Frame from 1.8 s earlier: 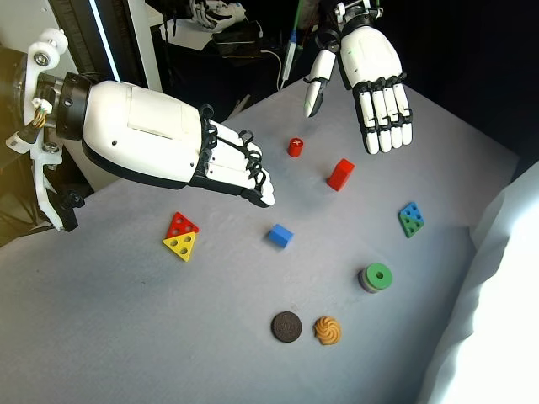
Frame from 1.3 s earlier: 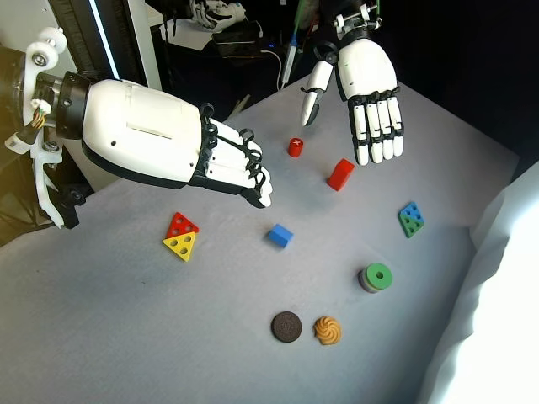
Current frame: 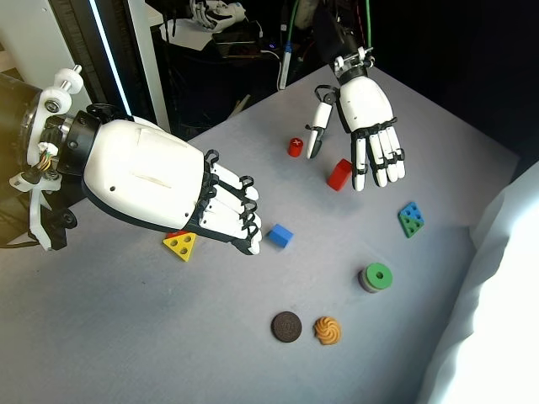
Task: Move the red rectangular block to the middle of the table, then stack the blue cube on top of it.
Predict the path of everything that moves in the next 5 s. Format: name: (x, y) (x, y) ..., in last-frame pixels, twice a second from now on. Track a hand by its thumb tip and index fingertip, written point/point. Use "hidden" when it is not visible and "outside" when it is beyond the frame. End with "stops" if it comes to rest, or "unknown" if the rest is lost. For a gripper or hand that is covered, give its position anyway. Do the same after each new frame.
left robot hand: (199, 168)/(256, 196) (199, 166)/(256, 192) (199, 164)/(255, 191) (198, 163)/(253, 189) (197, 162)/(252, 187) (197, 161)/(250, 185) (196, 160)/(247, 185) (195, 160)/(245, 184) stops
right robot hand: (310, 157)/(358, 189) (312, 161)/(355, 193) (317, 165)/(355, 195) (317, 170)/(353, 198) (320, 174)/(353, 201) (323, 177)/(353, 202) (328, 177)/(349, 198) (331, 176)/(343, 190) (331, 175)/(341, 182) (332, 173)/(341, 179) (330, 172)/(347, 184)

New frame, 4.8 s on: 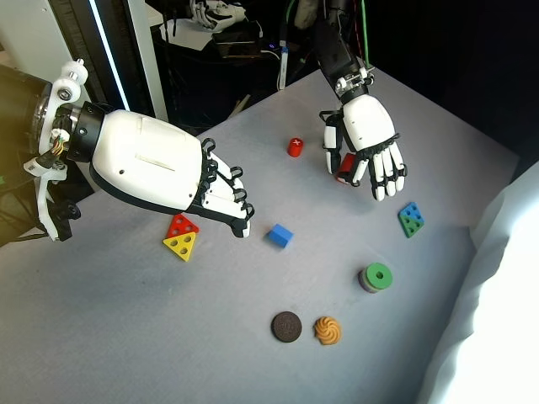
red rectangular block: (347, 168) (348, 168) (348, 168) (348, 168) (347, 166) (345, 165) (343, 164) (341, 163) (340, 162) (343, 165) (327, 173)
right robot hand: (332, 173)/(340, 178) (327, 171)/(358, 193) (325, 169)/(367, 194) (336, 164)/(379, 186) (339, 161)/(378, 181) (336, 161)/(369, 179) (334, 161)/(360, 177) (331, 161)/(350, 175) (329, 160)/(346, 174) (334, 163)/(352, 177) (318, 169)/(336, 186)

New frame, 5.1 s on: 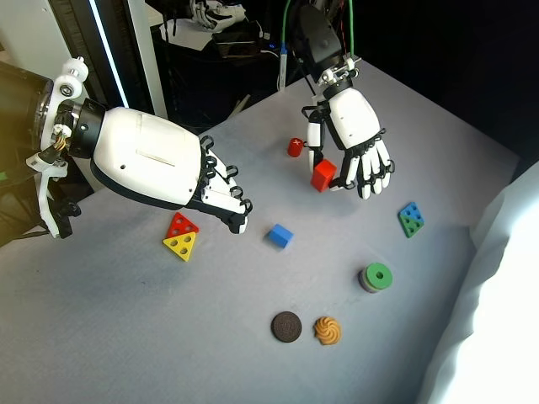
red rectangular block: (323, 175) (307, 188) stops
left robot hand: (192, 159)/(235, 183) (191, 160)/(234, 184) (190, 161)/(232, 185) (191, 168)/(237, 196) (198, 199)/(247, 233) (221, 229)/(265, 262) (248, 228)/(292, 250) (264, 228)/(314, 249) (277, 228)/(322, 256) (282, 229)/(313, 251) (283, 229)/(310, 249)
right robot hand: (313, 171)/(332, 188) (300, 182)/(317, 201) (297, 185)/(314, 205) (298, 187)/(316, 206) (296, 190)/(322, 212) (298, 186)/(336, 212) (306, 173)/(355, 202) (311, 159)/(375, 192) (319, 146)/(390, 180) (333, 137)/(404, 164) (334, 137)/(405, 164)

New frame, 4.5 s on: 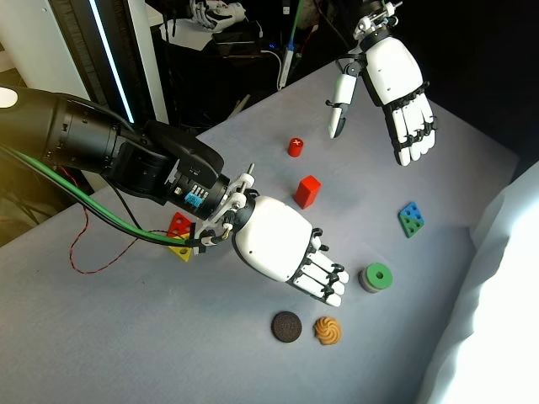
left robot hand: (282, 229)/(313, 251) (283, 229)/(310, 249) (283, 229)/(307, 247) (284, 229)/(304, 245) (311, 200)/(331, 216) (322, 177)/(344, 190) (324, 162)/(348, 171) (317, 159)/(339, 169) (317, 162)/(340, 173) (314, 164)/(337, 175) (313, 165)/(336, 176)

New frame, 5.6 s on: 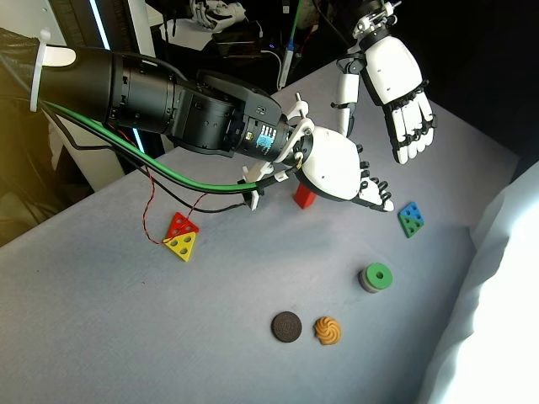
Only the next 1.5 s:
left robot hand: (312, 165)/(339, 176) (312, 168)/(364, 178) (282, 200)/(355, 220) (236, 237)/(314, 264)
right robot hand: (343, 139)/(402, 162) (342, 139)/(401, 162) (348, 137)/(397, 162) (357, 136)/(393, 162)

